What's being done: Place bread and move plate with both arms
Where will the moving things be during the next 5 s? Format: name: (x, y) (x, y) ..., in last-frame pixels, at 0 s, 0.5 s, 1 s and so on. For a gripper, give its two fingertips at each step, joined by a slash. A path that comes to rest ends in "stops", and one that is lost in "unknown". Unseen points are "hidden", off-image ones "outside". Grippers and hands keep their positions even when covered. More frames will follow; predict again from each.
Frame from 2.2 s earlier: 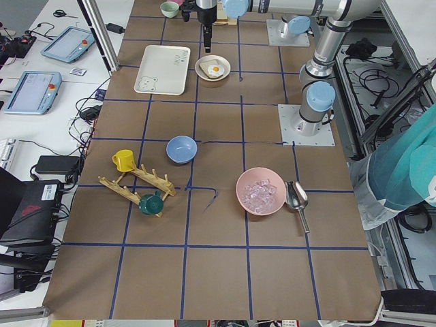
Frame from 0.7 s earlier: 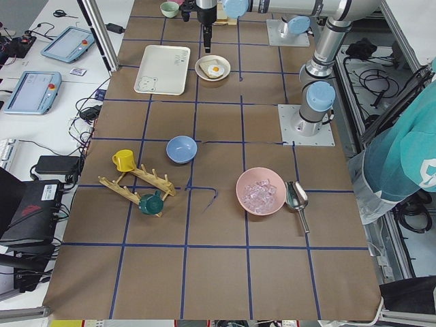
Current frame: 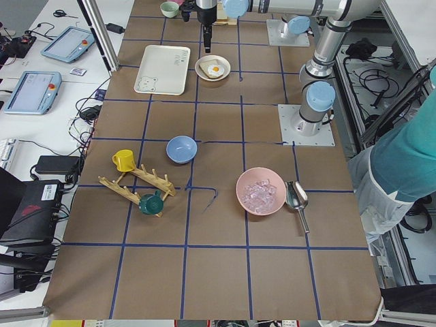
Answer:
robot's right gripper: outside outside outside outside (222, 13)/(223, 4) (222, 17)/(223, 8) (221, 19)/(221, 11) (221, 20)/(222, 12) (221, 20)/(222, 12) stops

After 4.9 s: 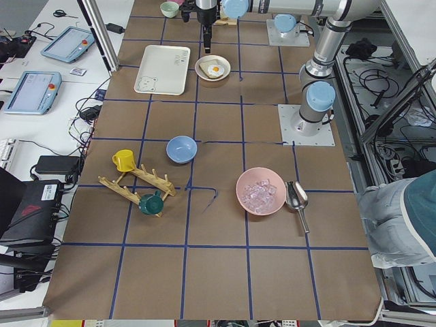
plain bread slice: (222, 12) (222, 12) (222, 11) (222, 11) hidden hidden hidden (221, 18) (219, 31) (217, 43) (215, 48)
robot's right gripper: (222, 18)/(222, 16) (222, 17)/(222, 16) (221, 15)/(221, 15) (221, 14)/(221, 14) (220, 12)/(220, 11) (217, 9)/(217, 9) (214, 5)/(214, 5) (210, 7)/(210, 6) (214, 26)/(214, 25) (216, 38)/(216, 38) (213, 47)/(214, 47)

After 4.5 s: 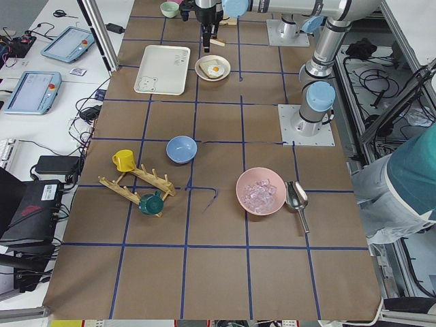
plain bread slice: (217, 43) (215, 48) (213, 53) (213, 57) (214, 59) (215, 62) (214, 63) (214, 64) (214, 64) hidden hidden
robot's left gripper: (207, 53)/(208, 39) (207, 53)/(208, 39) (207, 53)/(208, 39) (207, 53)/(208, 39) (207, 53)/(208, 39) (207, 53)/(208, 39) (207, 53)/(208, 40) (208, 57)/(209, 43) (213, 67)/(213, 52) (216, 80)/(216, 65) (217, 87)/(216, 73)
robot's right gripper: (216, 38)/(217, 38) (213, 47)/(214, 47) (213, 50)/(213, 50) (215, 54)/(215, 54) (217, 57)/(217, 57) (215, 59)/(216, 58) (209, 55)/(212, 49) (199, 31)/(202, 21) (197, 2)/outside outside outside

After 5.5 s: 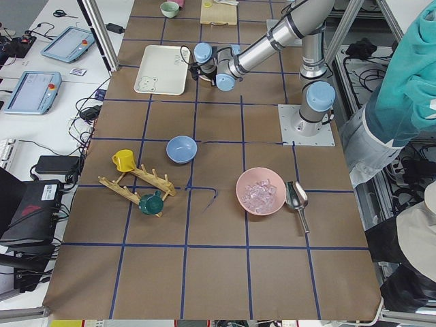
plain bread slice: hidden hidden (188, 41) hidden hidden hidden (159, 65) stops
cream plate with egg toast: (213, 68) (200, 56) (188, 45) (177, 54) (166, 62) (158, 68) stops
robot's left gripper: (217, 82)/(217, 79) (212, 76)/(212, 75) (195, 65)/(194, 64) (171, 67)/(171, 67) (162, 76)/(162, 76) (166, 80)/(166, 79) (169, 79)/(165, 67) (182, 64)/(177, 49) (204, 57)/(200, 42) (215, 59)/(214, 46) (212, 50)/(211, 36)

